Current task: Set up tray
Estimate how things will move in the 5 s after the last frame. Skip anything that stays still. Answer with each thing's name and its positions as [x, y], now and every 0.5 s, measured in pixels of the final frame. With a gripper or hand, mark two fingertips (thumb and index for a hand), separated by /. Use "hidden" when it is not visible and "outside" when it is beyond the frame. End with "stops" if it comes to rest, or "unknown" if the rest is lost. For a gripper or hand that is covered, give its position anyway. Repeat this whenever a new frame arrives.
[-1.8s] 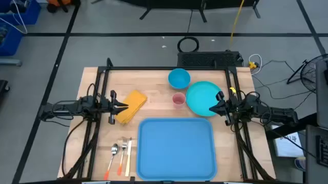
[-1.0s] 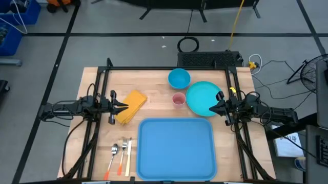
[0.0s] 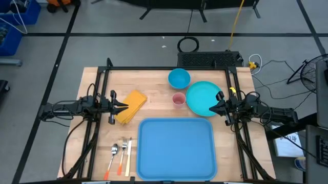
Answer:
robot's right gripper: [208, 110]/[208, 110] [208, 110]/[208, 110] [208, 110]/[208, 110] [208, 110]/[208, 110] [208, 110]/[208, 110] [208, 110]/[208, 110] [208, 110]/[208, 110] [208, 98]/[208, 98] [209, 83]/[210, 82] [208, 77]/[214, 71] [210, 85]/[214, 80]

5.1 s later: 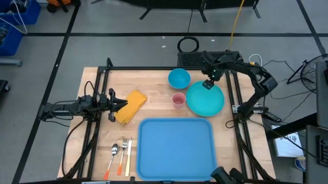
teal plate: [205, 99] [205, 98] [204, 98] [204, 97] [204, 93] [204, 89] [203, 86] [198, 98] [197, 118] [195, 140] [194, 146]
robot's right gripper: [210, 86]/[214, 81] [211, 87]/[215, 82] [214, 89]/[215, 86] [216, 88]/[216, 88] [217, 83]/[217, 83] [217, 78]/[217, 78] [218, 71]/[218, 71] [211, 75]/[211, 75] [203, 99]/[203, 99] [200, 116]/[200, 116] [197, 126]/[197, 126]

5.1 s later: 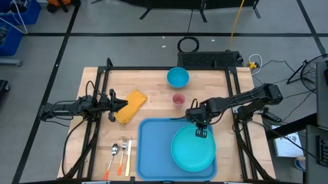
robot's left gripper: [128, 102]/[128, 104] [128, 102]/[128, 104] [128, 102]/[128, 104] [128, 102]/[128, 104] [128, 102]/[128, 104] [129, 103]/[129, 104] [128, 95]/[128, 96] [142, 76]/[142, 76] [166, 62]/[168, 64] [178, 61]/[180, 69] [170, 63]/[175, 71]
robot's right gripper: [199, 127]/[199, 127] [199, 128]/[199, 128] [197, 128]/[198, 128] [197, 129]/[197, 126] [190, 118]/[190, 117] [202, 111]/[202, 111] stops

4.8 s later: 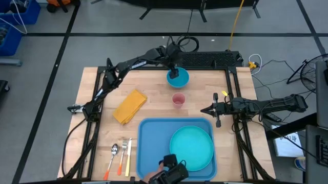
blue bowl: [178, 78] [178, 78] [178, 78] [178, 78] [178, 78] [179, 78] [181, 79] [182, 74] [184, 109] [189, 133] [192, 143]
hand on the left: [163, 175]/[162, 163] [162, 177]/[157, 166] [161, 178]/[154, 168] [161, 179]/[154, 170] [163, 180]/[156, 172] [162, 180]/[157, 172] [162, 180]/[161, 174] outside outside outside outside
robot's left gripper: [174, 62]/[177, 71] [169, 63]/[174, 71] [166, 63]/[173, 70] [166, 65]/[173, 72] [167, 68]/[173, 74] [171, 69]/[174, 73] [175, 71]/[175, 71] [177, 62]/[177, 63] [183, 96]/[183, 97] [192, 123]/[192, 123] [192, 128]/[192, 129]

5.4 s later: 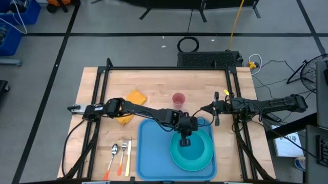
robot's left gripper: [192, 133]/[192, 133] [194, 135]/[194, 135] [195, 134]/[195, 136] [192, 127]/[192, 131] [167, 100]/[167, 100] [139, 95]/[139, 95] [136, 107]/[136, 107] [136, 103]/[136, 104] stops
robot's right gripper: [201, 108]/[201, 108] [201, 107]/[201, 107] [201, 108]/[201, 108] [201, 108]/[201, 108] [201, 110]/[201, 110] [201, 109]/[201, 109] [201, 109]/[201, 109] [197, 97]/[197, 97] [188, 85]/[189, 84] [183, 91]/[186, 84] [179, 96]/[181, 88]

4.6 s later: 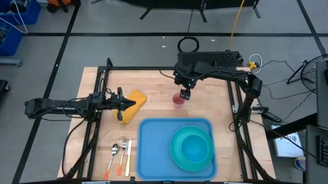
pink cup: [178, 100] [178, 100] [179, 100] [181, 101] [179, 97] [191, 105] [195, 111] [187, 122] [175, 127] [169, 129] [167, 132]
robot's right gripper: [183, 94]/[185, 87] [178, 95]/[180, 88] [179, 99]/[180, 92] [180, 96]/[180, 96] [175, 91]/[175, 90] [190, 97]/[190, 97] [196, 103]/[196, 103] [191, 115]/[191, 115] [173, 122]/[173, 122] [166, 122]/[166, 122] [165, 128]/[165, 128]

